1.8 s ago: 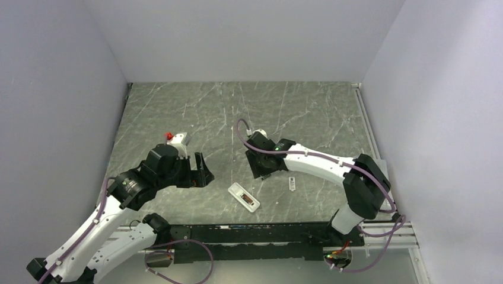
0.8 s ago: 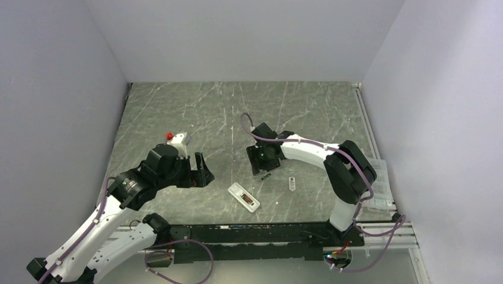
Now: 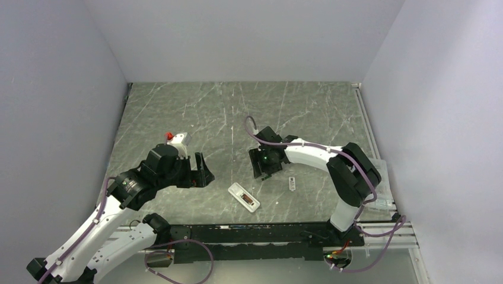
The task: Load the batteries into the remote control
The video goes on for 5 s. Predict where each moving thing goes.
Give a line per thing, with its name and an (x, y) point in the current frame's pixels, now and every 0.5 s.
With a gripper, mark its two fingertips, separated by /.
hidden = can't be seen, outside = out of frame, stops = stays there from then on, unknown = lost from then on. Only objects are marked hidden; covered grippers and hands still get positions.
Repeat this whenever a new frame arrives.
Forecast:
robot's right gripper: (255, 176)/(268, 173) (258, 180)/(272, 176) (266, 183)/(282, 178) (266, 185)/(279, 177) (264, 183)/(272, 172) (267, 185)/(270, 174) (268, 187)/(270, 177) (266, 186)/(268, 178) (265, 184)/(266, 181) (263, 181)/(264, 180) (260, 178)/(260, 177)

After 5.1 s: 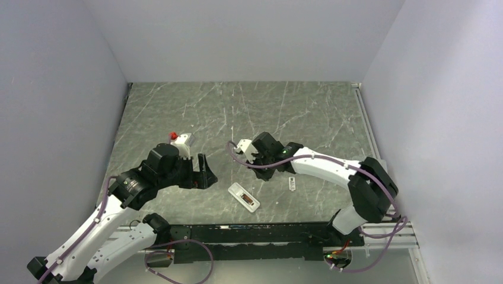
robot's left gripper: (197, 177)/(217, 178) (200, 179)/(220, 179) (207, 181)/(226, 180) (214, 185)/(231, 185) (218, 187)/(235, 190) (224, 187)/(237, 190) (228, 186)/(238, 189) stops
robot's right gripper: (258, 176)/(259, 176) (247, 184)/(247, 184) (245, 190)/(246, 189) (247, 190)/(247, 190) (246, 190)/(246, 190) (246, 190)/(246, 190) (245, 191)/(245, 191) (243, 192)/(244, 192) (244, 194)/(244, 194) stops

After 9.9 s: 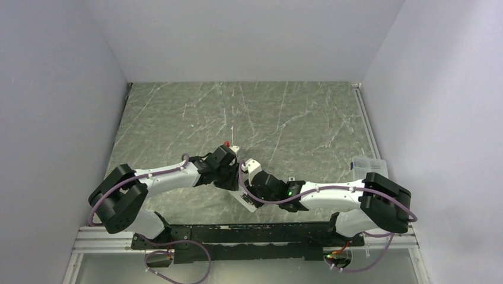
robot's left gripper: (230, 187)/(238, 188) (230, 187)/(238, 188) (230, 187)/(238, 188) (230, 187)/(238, 188) (229, 186)/(238, 189) (223, 187)/(238, 190) (223, 181)/(240, 185) (217, 177)/(236, 182) (205, 175)/(227, 180) (201, 174)/(224, 179) (200, 174)/(223, 179)
robot's right gripper: (247, 196)/(248, 196) (242, 193)/(242, 193) (243, 197)/(243, 197) (246, 198)/(247, 198) (249, 192)/(251, 190) (259, 187)/(272, 180) (277, 184)/(293, 182) (285, 183)/(301, 183) (288, 185)/(300, 185) (288, 186)/(297, 186) (289, 187)/(297, 187)

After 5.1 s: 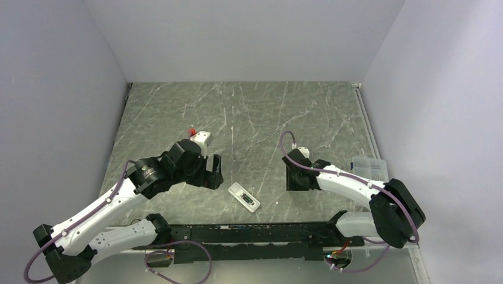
white battery cover: hidden hidden hidden (279, 183) (265, 188) (257, 193) (250, 194) (248, 193) stops
robot's left gripper: (200, 174)/(222, 179) (199, 175)/(222, 180) (201, 177)/(223, 183) (206, 182)/(228, 186) (212, 185)/(232, 188) (219, 186)/(236, 190) (227, 188)/(244, 192) (229, 190)/(246, 194) (231, 190)/(247, 194) (224, 188)/(242, 192) (219, 186)/(238, 189)
robot's right gripper: (289, 187)/(297, 187) (290, 187)/(296, 187) (288, 186)/(294, 186) (280, 188)/(285, 186) (267, 194)/(272, 191) (261, 200)/(265, 196) (255, 202)/(259, 199) stops

